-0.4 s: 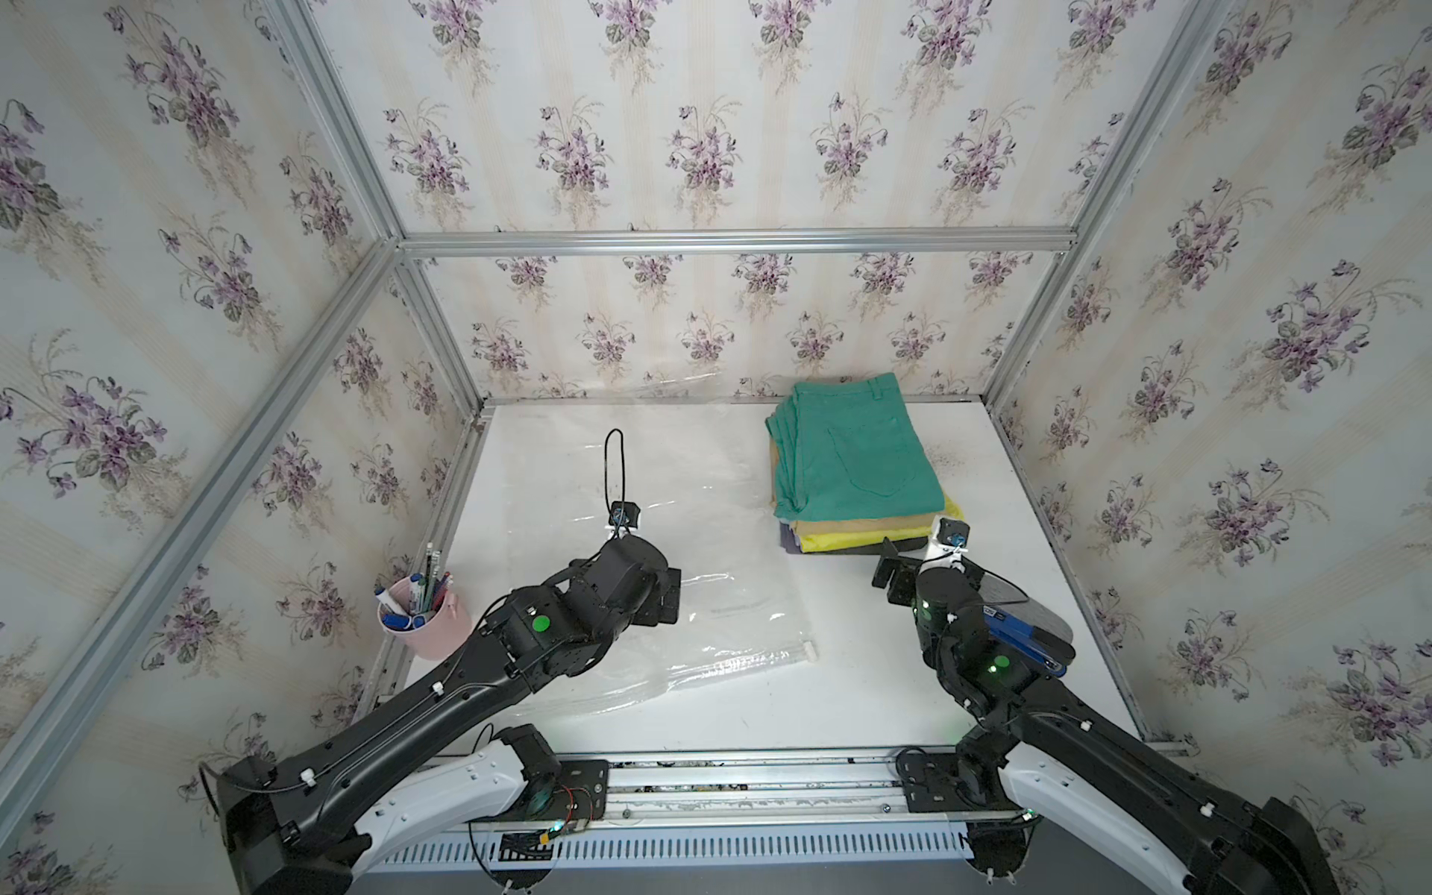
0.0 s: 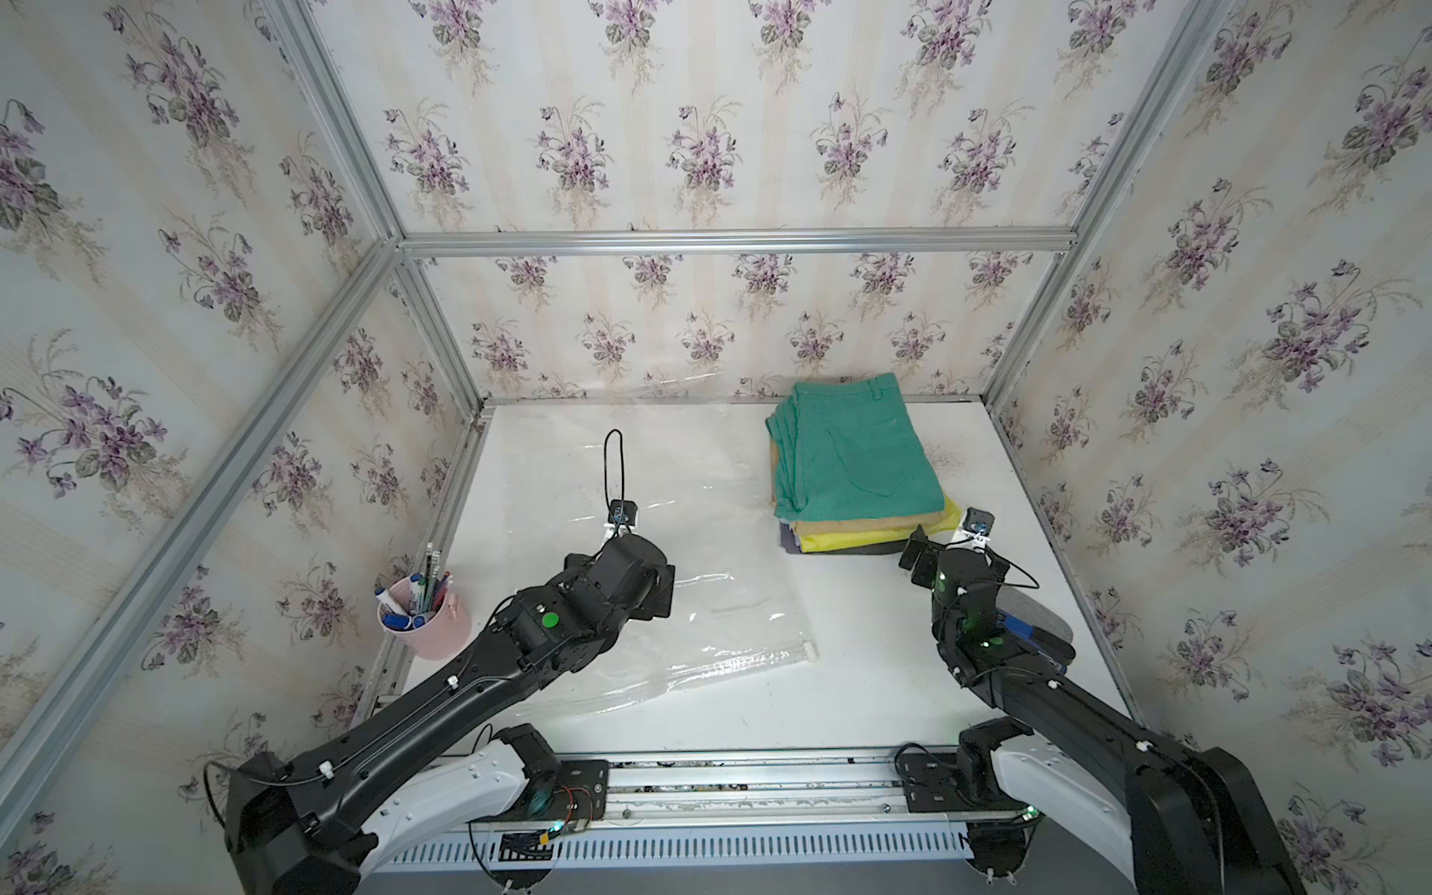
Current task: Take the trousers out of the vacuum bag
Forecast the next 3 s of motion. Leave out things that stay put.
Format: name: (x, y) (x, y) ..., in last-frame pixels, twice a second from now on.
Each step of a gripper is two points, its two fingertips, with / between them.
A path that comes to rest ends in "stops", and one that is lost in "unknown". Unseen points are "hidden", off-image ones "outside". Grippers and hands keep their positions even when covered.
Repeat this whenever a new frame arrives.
robot's left gripper: (600, 562)/(664, 571) (574, 566)/(637, 569) (561, 559)/(624, 559) (541, 547)/(602, 542) (533, 534)/(589, 527) (541, 523)/(595, 520) (553, 517)/(606, 518)
robot's right gripper: (921, 528)/(981, 546) (927, 512)/(984, 528) (925, 512)/(979, 525) (919, 506)/(975, 517) (907, 504)/(962, 510) stops

